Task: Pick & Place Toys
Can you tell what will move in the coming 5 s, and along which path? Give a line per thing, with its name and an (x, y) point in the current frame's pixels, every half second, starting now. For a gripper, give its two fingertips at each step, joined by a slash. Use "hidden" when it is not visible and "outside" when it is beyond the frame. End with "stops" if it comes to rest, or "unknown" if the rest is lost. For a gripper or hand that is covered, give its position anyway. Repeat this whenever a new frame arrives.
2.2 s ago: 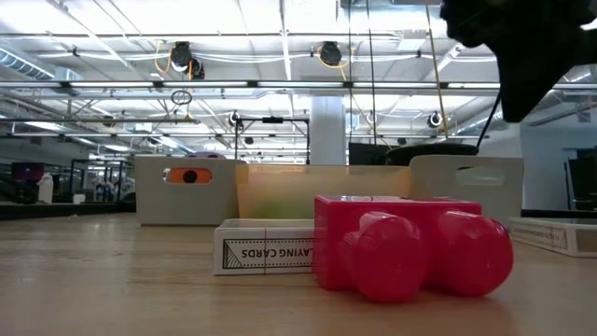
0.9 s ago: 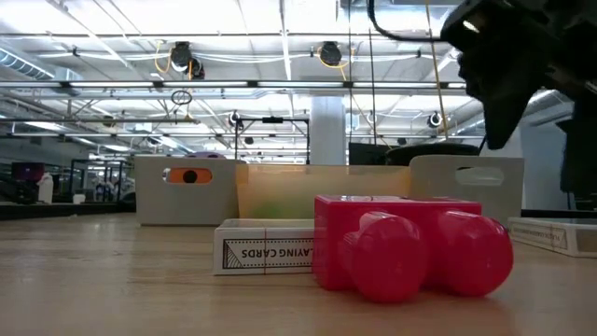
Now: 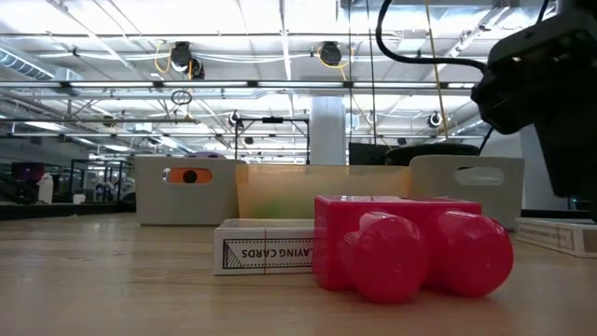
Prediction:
white playing card box: (575, 237) (564, 235) (551, 232) (543, 231) (543, 231) (543, 231) (543, 231) (543, 231) (543, 231) (543, 231) (541, 225)
robot's right gripper: (560, 198)/outside (572, 217)/(578, 223) (558, 219)/(546, 218) (504, 128)/(505, 137) (493, 33)/(496, 47) outside (586, 42)/(586, 42) (555, 84)/(568, 82) (524, 139)/(579, 131) (497, 196)/(559, 189) (482, 224)/(541, 219)

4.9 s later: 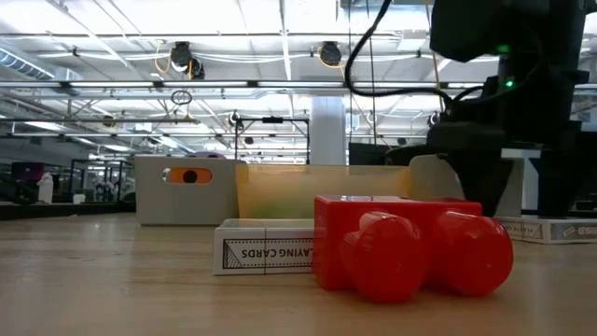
white playing card box: (543, 231) (535, 204) (528, 178) (498, 169) (464, 165) (429, 160) hidden hidden hidden hidden hidden
robot's left gripper: outside outside outside outside outside (272, 10)/outside (273, 14)/outside (258, 15)/outside (251, 20)/outside stops
robot's right gripper: (480, 221)/(541, 217) (486, 227)/(539, 221) (488, 197)/(532, 199) (414, 50)/(452, 91) (385, 73)/(412, 102) (392, 139)/(422, 153) (389, 172)/(422, 180) (390, 182)/(426, 189) (389, 184)/(426, 191) (395, 191)/(430, 198) (389, 189)/(430, 198)

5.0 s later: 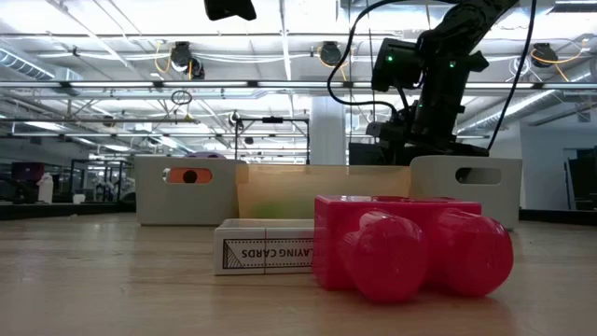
red toy building block: (409, 246) (409, 246) (409, 246) (409, 246) (409, 246) (421, 240) (451, 224) (480, 208) (501, 191) (513, 177) hidden
robot's left gripper: (252, 20)/outside (252, 19)/outside (254, 19)/outside (242, 14)/outside outside outside outside outside outside outside outside
robot's right gripper: (389, 189)/(430, 198) (372, 128)/(407, 151) outside/(341, 13) outside outside (573, 0)/(416, 94) (464, 152)/(384, 167) (468, 210)/(415, 206) (431, 201)/(403, 202) (439, 83)/(411, 108) outside

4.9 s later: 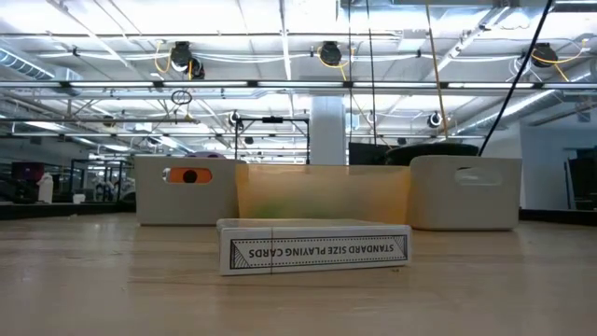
red toy building block: hidden hidden hidden hidden hidden hidden hidden hidden hidden (328, 46) (352, 125)
robot's left gripper: outside outside outside outside outside outside outside outside outside (324, 67)/(326, 51) (340, 150)/(342, 140)
robot's right gripper: outside outside outside outside outside outside outside outside outside outside (386, 1)/(392, 30)

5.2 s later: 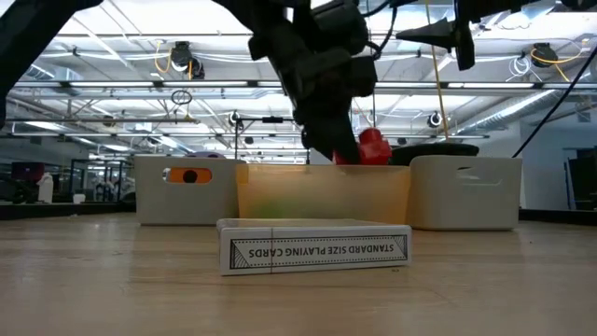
red toy building block: (362, 157) (366, 176) (371, 195) (375, 214) stops
robot's left gripper: (345, 170)/(348, 162) (354, 194)/(357, 188) (353, 209)/(358, 203) (351, 211)/(359, 201) (338, 146)/(348, 122) outside outside outside outside outside outside
robot's right gripper: outside/(397, 29) (392, 1)/(397, 30) outside/(397, 27) outside/(397, 28) outside/(396, 25) outside outside outside/(302, 14) (302, 98)/(276, 140) (318, 164)/(282, 183) (313, 200)/(288, 201)

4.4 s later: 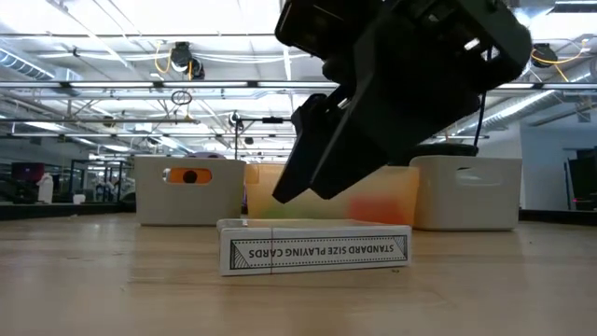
white playing card box: (314, 246) (313, 245) (312, 244) (309, 240) (300, 145) (323, 41) (380, 98) (407, 141) hidden hidden hidden
robot's right gripper: (315, 167)/(281, 183) (318, 185)/(287, 189) (318, 208)/(289, 204) (337, 238)/(309, 229) (297, 101)/(287, 131) (330, 23)/(348, 49) (359, 97)/(394, 112) (397, 139)/(435, 146) (401, 167)/(438, 172) (397, 174)/(435, 180) (397, 174)/(433, 180)

